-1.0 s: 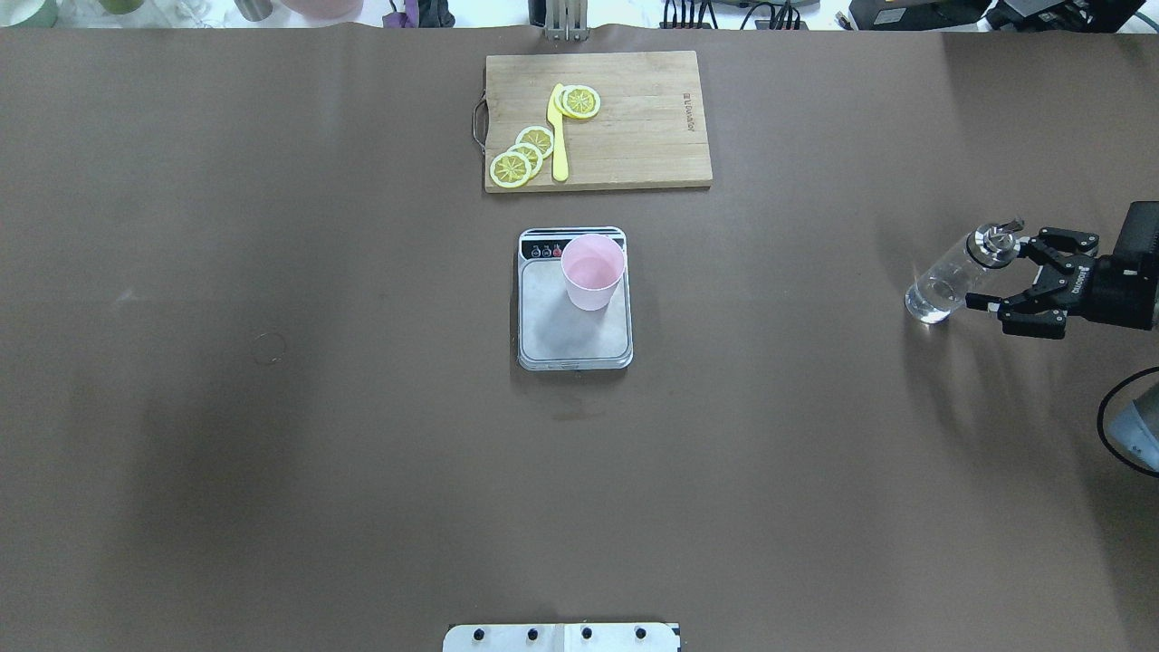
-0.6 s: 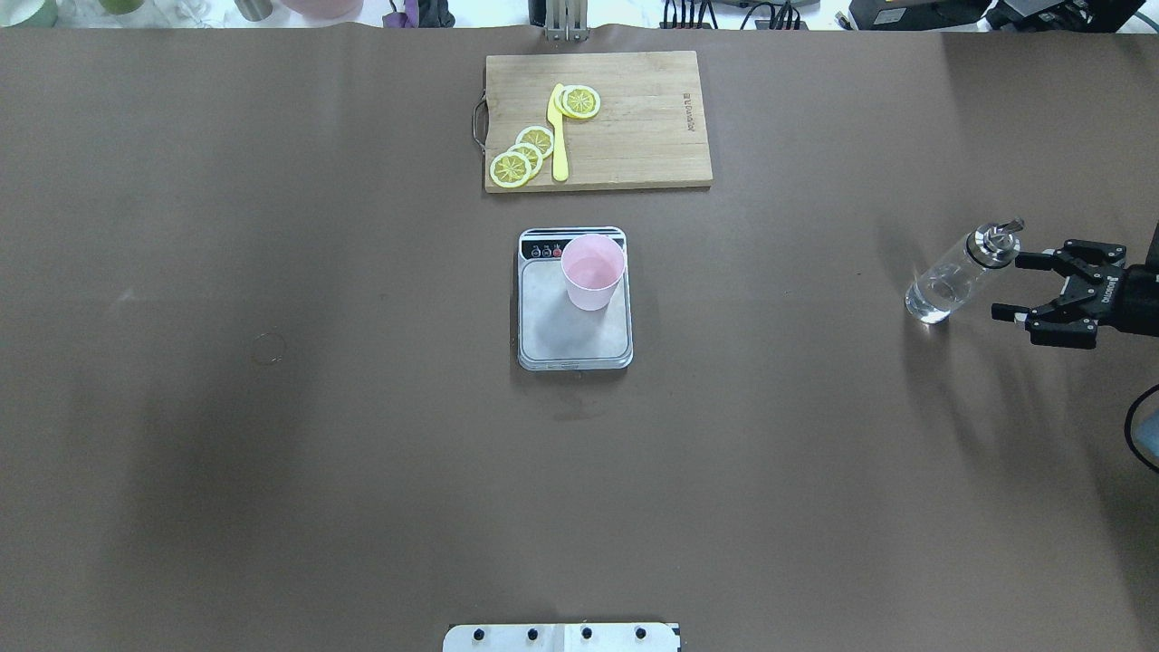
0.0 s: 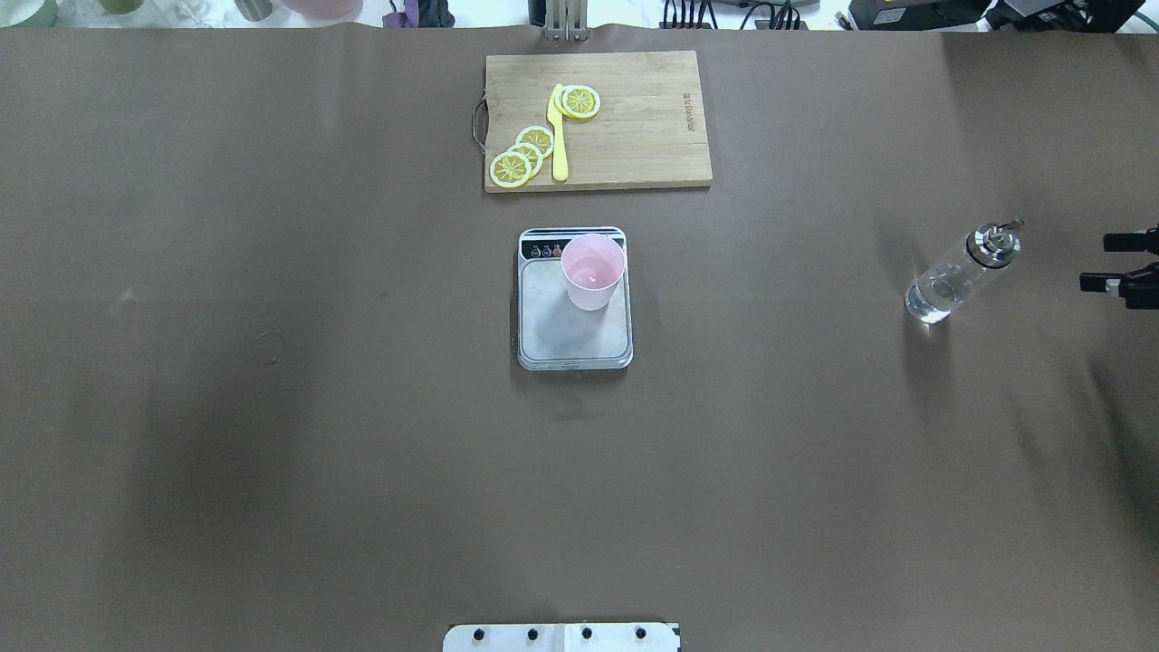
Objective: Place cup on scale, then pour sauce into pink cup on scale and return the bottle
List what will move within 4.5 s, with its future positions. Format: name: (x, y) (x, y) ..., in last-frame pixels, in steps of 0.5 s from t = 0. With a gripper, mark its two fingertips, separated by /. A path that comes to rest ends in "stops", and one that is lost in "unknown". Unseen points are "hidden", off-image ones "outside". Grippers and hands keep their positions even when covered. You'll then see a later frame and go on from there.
robot's right gripper: (1084, 279)/(1107, 243) (1157, 218)/outside outside outside outside outside outside outside outside outside

